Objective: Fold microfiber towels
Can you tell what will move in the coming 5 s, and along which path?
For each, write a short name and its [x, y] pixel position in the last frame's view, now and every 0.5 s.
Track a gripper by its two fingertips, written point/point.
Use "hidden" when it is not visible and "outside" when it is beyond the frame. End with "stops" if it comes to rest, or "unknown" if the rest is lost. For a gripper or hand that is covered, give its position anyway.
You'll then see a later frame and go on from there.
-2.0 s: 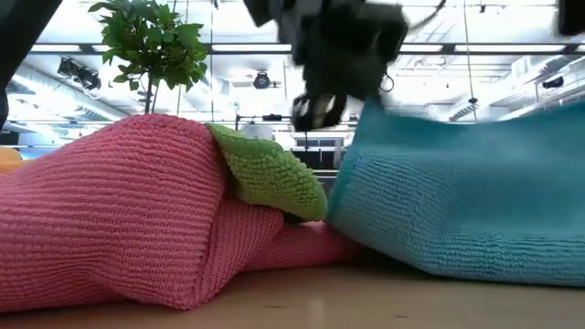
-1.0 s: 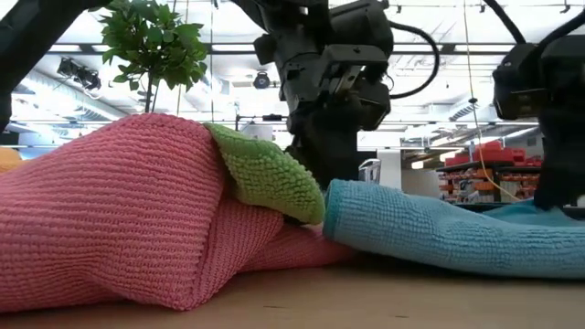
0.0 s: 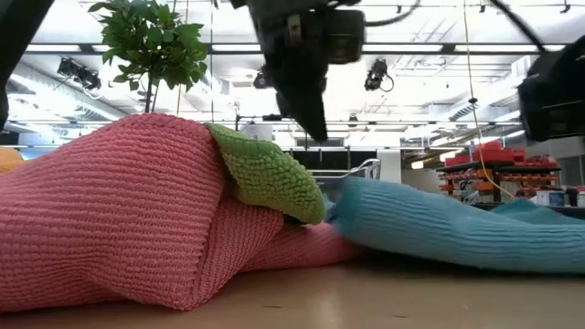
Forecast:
blue microfiber towel: [480, 230] [489, 221] [489, 221] [487, 222] [480, 220] [460, 219] [381, 213] [378, 213] [379, 214] [389, 216] [393, 218]
robot's left gripper: [320, 142]/[320, 142] [264, 150]/[264, 150] [350, 152]/[350, 151] [378, 227]/[379, 227] [386, 160]/[386, 159] [372, 223]/[372, 223] [339, 182]/[339, 181] [348, 200]/[348, 200] [336, 197]/[336, 197] [331, 204]/[331, 204] [342, 184]/[346, 183]
robot's right gripper: outside [483, 195]/[483, 195] [531, 177]/[531, 177] outside [581, 192]/[581, 192] [583, 227]/[583, 227] [558, 191]/[558, 191] [436, 181]/[436, 181] [439, 221]/[439, 221] [454, 161]/[454, 161] [469, 175]/[472, 178]

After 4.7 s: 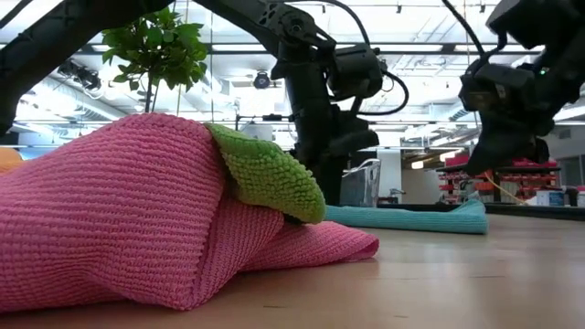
blue microfiber towel: [393, 218] [393, 218] [393, 218] [393, 218] [393, 218] [393, 218] [396, 218] [404, 218] [409, 218] stops
robot's left gripper: [333, 204]/[333, 204] [344, 186]/[355, 181] [348, 198]/[365, 188] [354, 201]/[368, 196] [372, 193]/[373, 197] [368, 188]/[366, 191] [363, 204]/[362, 209] [357, 212]/[355, 215] [358, 205]/[358, 207] [377, 200]/[378, 202] [371, 216]/[372, 217]
robot's right gripper: [468, 173]/[468, 173] [475, 179]/[483, 185] [472, 185]/[491, 197] [471, 185]/[490, 197] [474, 185]/[492, 198] [475, 185]/[494, 198] [468, 187]/[490, 200] [465, 202]/[486, 214] [462, 195]/[463, 196] [468, 193]/[468, 194] [465, 190]/[465, 191]

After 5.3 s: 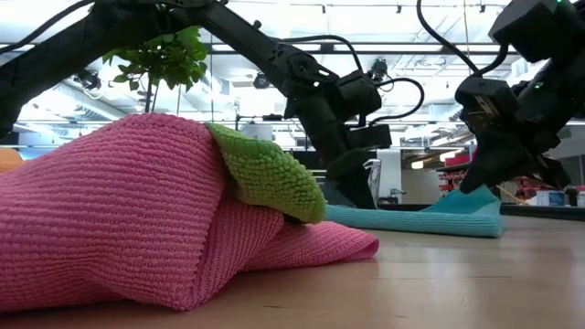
blue microfiber towel: [409, 217] [407, 203] [404, 189] [394, 177] [400, 185] [413, 208] [407, 208] [407, 212] [403, 213] stops
robot's left gripper: [372, 214]/[372, 214] [354, 184]/[354, 184] [323, 168]/[323, 167] [276, 132]/[275, 132] [313, 140]/[313, 139] [350, 171]/[349, 171] [353, 176]/[353, 176] [350, 194]/[350, 194] [343, 210]/[343, 210] [341, 211]/[342, 211] [336, 213]/[336, 213]
robot's right gripper: [463, 190]/[463, 190] [451, 159]/[451, 160] [437, 115]/[438, 116] [446, 79]/[446, 80] [475, 138]/[476, 139] [477, 177]/[478, 178] [480, 192]/[480, 193] [482, 212]/[483, 212] [477, 210]/[480, 211] [461, 169]/[478, 179] [446, 208]/[446, 209]

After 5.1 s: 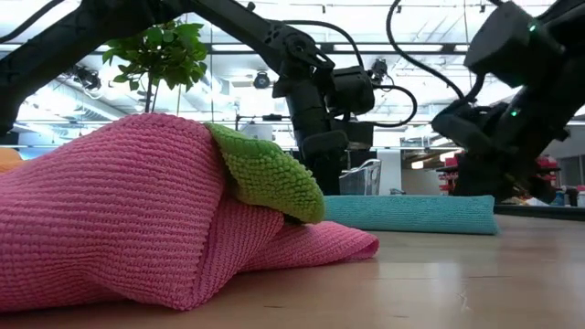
blue microfiber towel: [399, 213] [395, 213] [395, 213] [393, 214] [393, 215] [392, 216] [392, 216] [394, 216] [400, 216] [423, 216] [444, 215]
robot's left gripper: [336, 213]/[336, 213] [323, 180]/[325, 178] [332, 218]/[332, 218] [331, 222]/[331, 221] [330, 222]/[330, 222] [328, 220]/[329, 220] [344, 188]/[346, 185] [318, 229]/[318, 228] [343, 145]/[345, 142] [290, 155]/[290, 154] [297, 143]/[297, 143]
robot's right gripper: [448, 216]/[448, 216] [446, 224]/[446, 224] [446, 215]/[446, 215] [425, 191]/[425, 191] [430, 189]/[430, 189] [464, 236]/[464, 236] [459, 231]/[459, 231] [462, 232]/[462, 232] [440, 152]/[440, 152] [414, 211]/[414, 211] [495, 216]/[495, 216]

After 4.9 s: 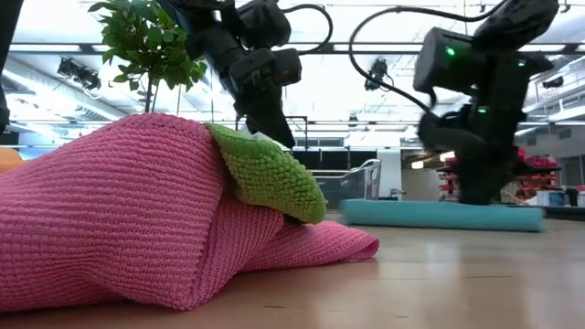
blue microfiber towel: [441, 216] [454, 214] [466, 213] [473, 212] [463, 211] stops
yellow microfiber towel: hidden hidden hidden hidden hidden hidden hidden [272, 111] [386, 84] [375, 183] [402, 212]
robot's left gripper: [295, 145]/[295, 144] [305, 138]/[305, 137] [309, 136]/[309, 134] [307, 137]/[308, 135] [261, 136]/[261, 135] [230, 182]/[236, 180] [228, 203]/[230, 203] [293, 65]/[294, 64] outside [334, 74]/[334, 74] [270, 151]/[270, 150]
robot's right gripper: [471, 221]/[471, 221] [484, 178]/[484, 178] [504, 218]/[504, 218] [487, 218]/[487, 218] [471, 190]/[471, 190] [419, 127]/[419, 127] [425, 136]/[425, 136] [413, 79]/[413, 80] outside [558, 95]/[558, 98] [511, 181]/[512, 183]

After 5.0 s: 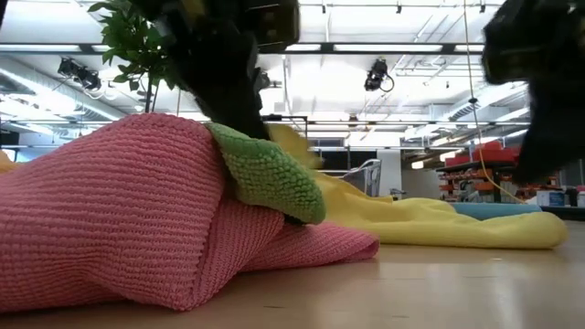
yellow microfiber towel: [402, 212] [397, 208] [391, 204] [406, 206] [434, 215] [462, 223] [462, 223] [462, 216] [458, 178] [442, 119] [433, 96]
robot's left gripper: [270, 151]/[270, 150] [283, 148]/[283, 147] [293, 145]/[293, 144] [321, 86]/[321, 83] [264, 156]/[267, 141] [367, 156]/[382, 136] [382, 225]/[391, 219] [379, 219]/[382, 216] [384, 50]/[384, 48] outside outside
robot's right gripper: [511, 181]/[512, 183] [506, 186]/[518, 208] [509, 212]/[520, 230] [519, 97]/[519, 98] outside outside outside outside outside outside outside

